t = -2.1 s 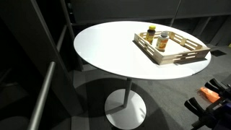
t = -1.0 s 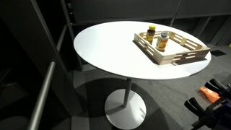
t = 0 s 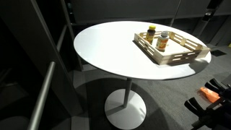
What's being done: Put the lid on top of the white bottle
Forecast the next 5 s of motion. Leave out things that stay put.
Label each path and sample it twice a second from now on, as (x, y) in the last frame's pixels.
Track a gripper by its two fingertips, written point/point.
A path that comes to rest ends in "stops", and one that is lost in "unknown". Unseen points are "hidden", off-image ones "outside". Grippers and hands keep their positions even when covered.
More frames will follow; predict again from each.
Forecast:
gripper: (209, 19)/(205, 22) (208, 21)/(204, 24) (203, 25)/(198, 28) (191, 31)/(186, 35) (180, 34)/(175, 38) (173, 38)/(168, 42) (171, 39)/(167, 44) (170, 40)/(166, 44) (169, 40)/(166, 44) (169, 41)/(166, 45) (167, 42)/(166, 45)

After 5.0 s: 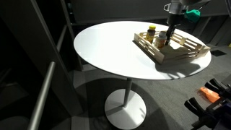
white lid: (167, 43) (167, 36) (166, 29) (167, 25) (168, 25) (166, 27) (165, 29) (163, 30) (163, 31) (161, 34) (157, 37)
gripper: (167, 42)/(166, 45) (168, 35)/(166, 37) (168, 28)/(167, 30) (169, 25)/(168, 27) (170, 25)/(169, 27) (169, 28)/(168, 30) (167, 29)/(167, 32) (166, 29)/(165, 32) stops

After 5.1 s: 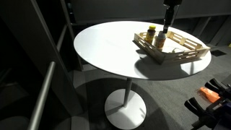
gripper: (165, 30)/(164, 33) (166, 28)/(165, 33) (171, 25)/(169, 29) (175, 22)/(172, 26) (172, 26)/(166, 29) (167, 28)/(159, 31) (164, 30)/(155, 32) (164, 31)/(154, 33) (164, 33)/(154, 35) (164, 35)/(154, 37) (161, 37)/(153, 39)

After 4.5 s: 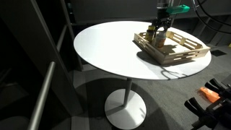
white lid: (156, 41) (156, 41) (156, 40) (157, 38) (158, 32) (160, 24) (163, 18) (165, 16) (165, 17) (163, 22) (163, 26)
gripper: (164, 35)/(154, 38) (161, 37)/(153, 39) (160, 38)/(153, 40) (158, 38)/(154, 39) (159, 33)/(155, 34) (163, 24)/(158, 25) (166, 18)/(162, 19) (168, 17)/(165, 18) (167, 18)/(164, 19) (166, 22)/(163, 23) (165, 26)/(163, 27)

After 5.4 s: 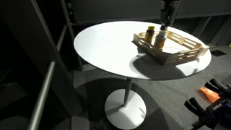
gripper: (165, 28)/(163, 30) (165, 29)/(163, 31) (165, 30)/(162, 32) (165, 30)/(163, 32) (165, 30)/(163, 32) (163, 30)/(161, 32) (163, 30)/(161, 32) (165, 26)/(160, 30) (167, 22)/(162, 25) (171, 22)/(164, 25) (171, 25)/(164, 28)

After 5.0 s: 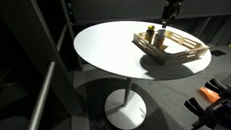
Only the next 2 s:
gripper: (171, 25)/(164, 28) (170, 27)/(163, 30) (170, 26)/(163, 30) (172, 22)/(165, 25) (183, 16)/(174, 19)

